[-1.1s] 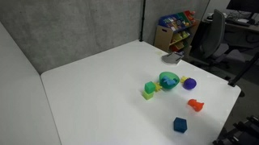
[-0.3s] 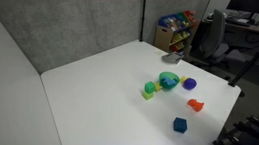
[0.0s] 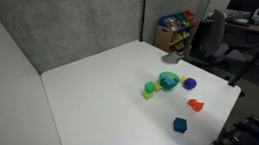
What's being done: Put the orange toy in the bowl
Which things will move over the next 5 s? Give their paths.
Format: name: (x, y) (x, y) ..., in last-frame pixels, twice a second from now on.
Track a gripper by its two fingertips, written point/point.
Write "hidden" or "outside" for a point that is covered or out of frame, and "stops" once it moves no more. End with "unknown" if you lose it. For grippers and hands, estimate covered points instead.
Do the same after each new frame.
orange toy: (196, 105) (196, 105) (196, 105) (196, 105) (196, 105) (196, 105) (196, 105) (196, 105) (196, 105) (196, 103) (195, 91)
gripper: outside (240, 64)/(233, 71) (229, 64)/(218, 70) (228, 70)/(215, 75) (221, 76)/(207, 80) (219, 79)/(205, 82) (209, 84)/(195, 86) (203, 95)/(191, 98) (204, 104)/(192, 108) (202, 104)/(195, 107) (199, 93)/(194, 95)

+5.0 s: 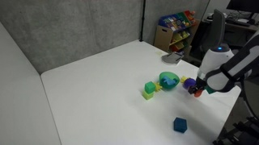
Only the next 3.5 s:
orange toy: (195, 91) (192, 76) (183, 72) (177, 74) (173, 76) stops
gripper: (199, 93)/(194, 95) (195, 78)/(190, 79) (185, 73)/(180, 74) (179, 75)/(174, 77) (180, 71)/(170, 73) (185, 66)/(174, 69) (196, 66)/(184, 69) (221, 61)/(208, 65)

